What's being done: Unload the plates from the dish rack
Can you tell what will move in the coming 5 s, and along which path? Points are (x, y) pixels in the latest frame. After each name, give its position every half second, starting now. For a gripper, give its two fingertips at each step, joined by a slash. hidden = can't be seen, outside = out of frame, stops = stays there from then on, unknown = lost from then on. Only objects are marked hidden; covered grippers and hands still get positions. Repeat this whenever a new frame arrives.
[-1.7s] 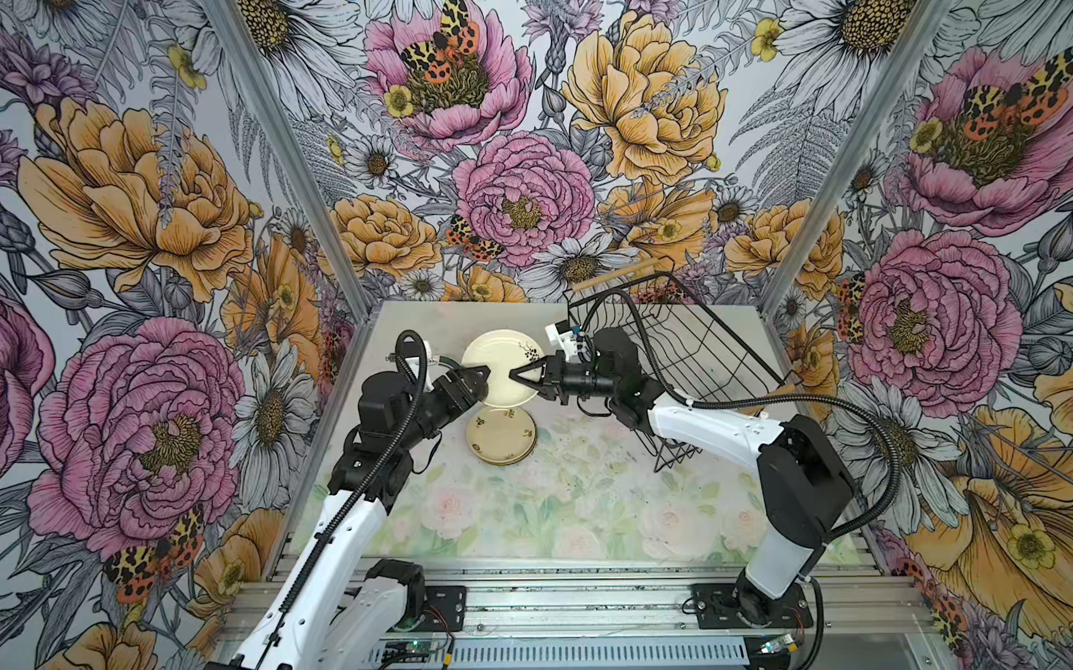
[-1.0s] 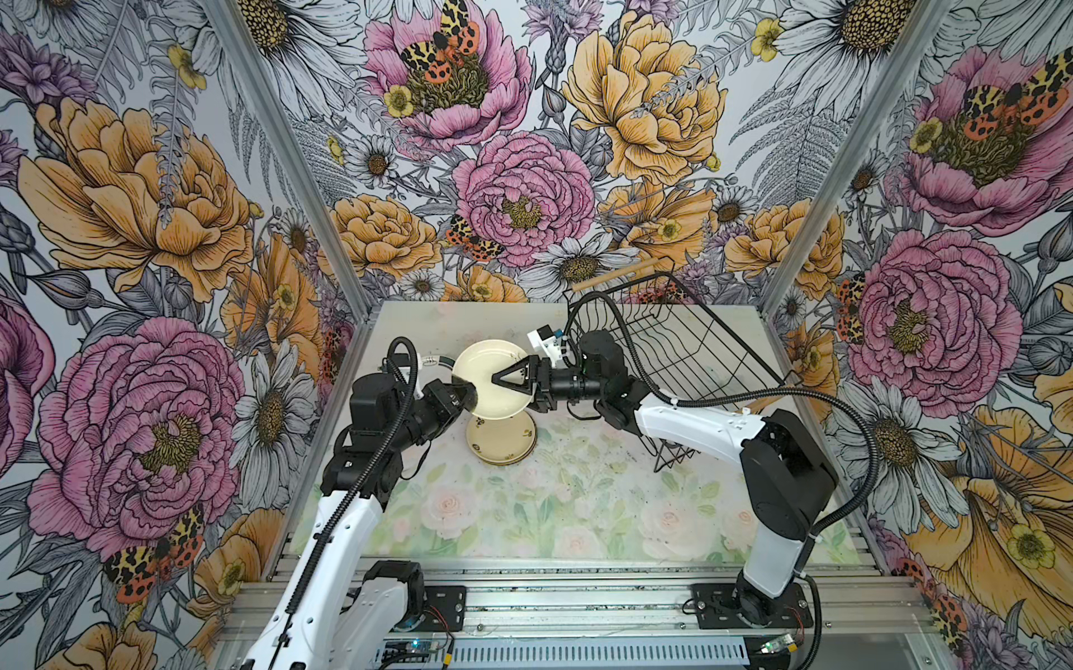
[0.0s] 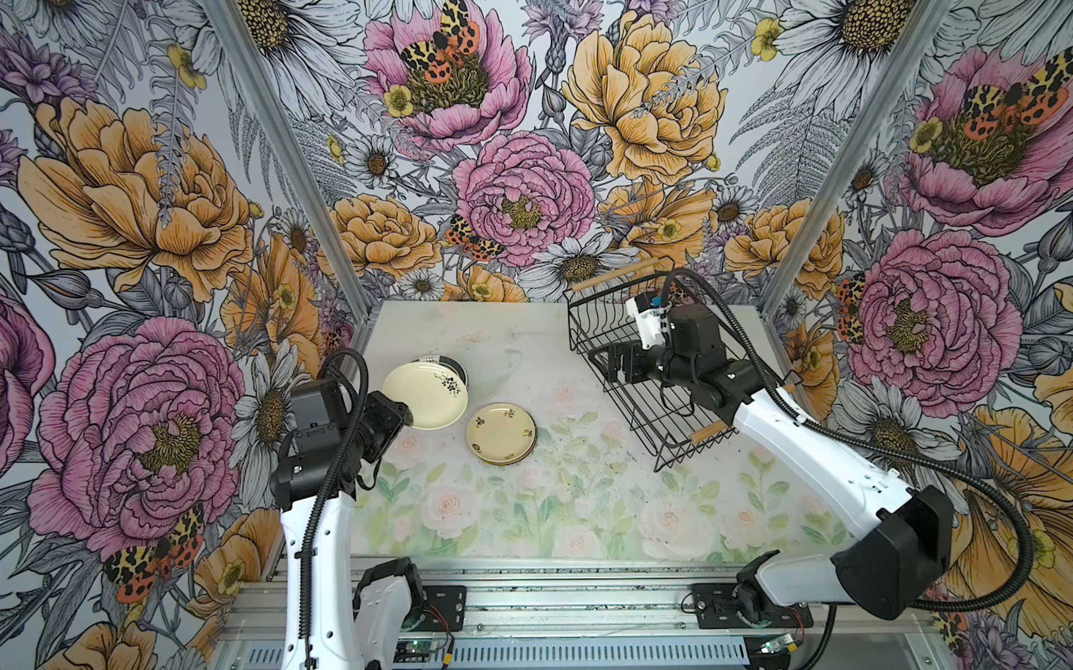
cream plate with dark floral motif: (424, 395) (452, 423) (471, 425) (481, 417) (490, 415) (491, 420) (493, 425) (495, 429) stops
robot's left gripper: (403, 410)/(405, 407) (430, 434)/(431, 432) (452, 435)/(453, 433) (464, 423)/(466, 421) (472, 425)/(474, 423) (475, 428)/(476, 426) (474, 433)/(476, 431) (475, 438)/(477, 435) (474, 443)/(480, 438) stops
robot's right gripper: (592, 355)/(627, 348) (621, 371)/(663, 366) (626, 379)/(669, 375) (630, 380)/(673, 377) (630, 381)/(673, 380) (630, 381)/(673, 380) (629, 384)/(671, 382) stops

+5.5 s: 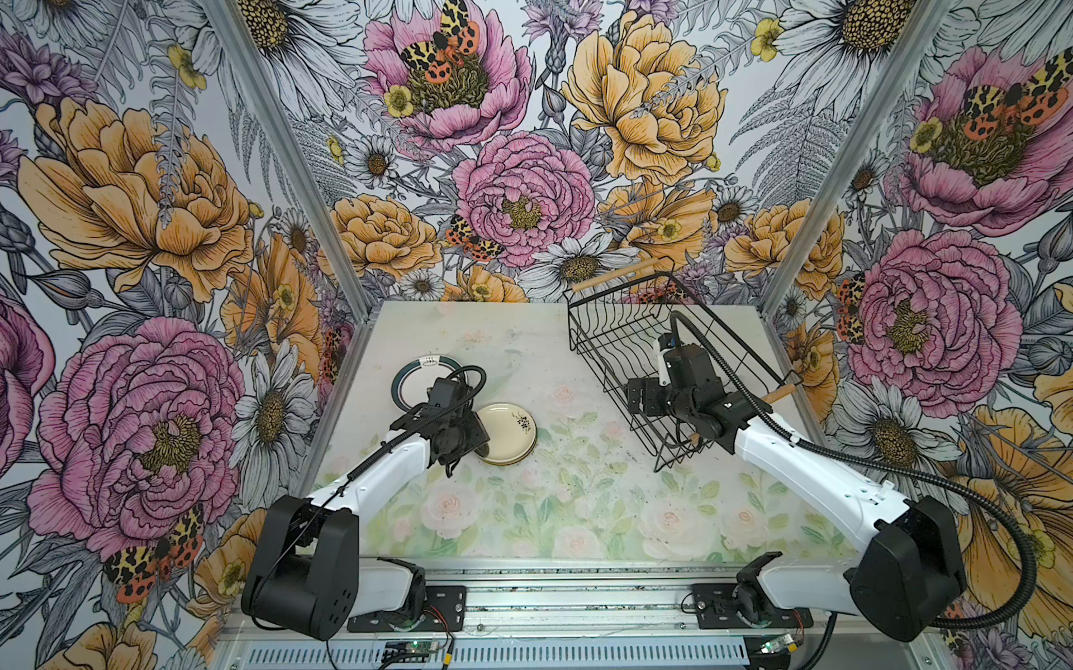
black wire dish rack: (672, 367) (672, 367) (672, 367) (672, 367) (669, 366) (653, 363) (632, 360) (619, 358) stops
robot's left gripper: (464, 445)/(484, 433) (429, 420)/(461, 402) (411, 410)/(452, 389) (407, 405)/(449, 383) (408, 406)/(449, 383) (409, 405)/(450, 383) (409, 404)/(449, 381) (391, 398)/(431, 374) (388, 379)/(431, 362) (408, 377)/(451, 368) (397, 387)/(442, 380)
robot's right gripper: (626, 389)/(668, 387) (654, 373)/(699, 374) (797, 326)/(838, 353) (790, 342)/(819, 374) (776, 355)/(802, 387) (739, 381)/(768, 410) (702, 397)/(736, 422) (738, 371)/(782, 392) (733, 372)/(780, 379) (736, 377)/(782, 388) (734, 388)/(778, 401)

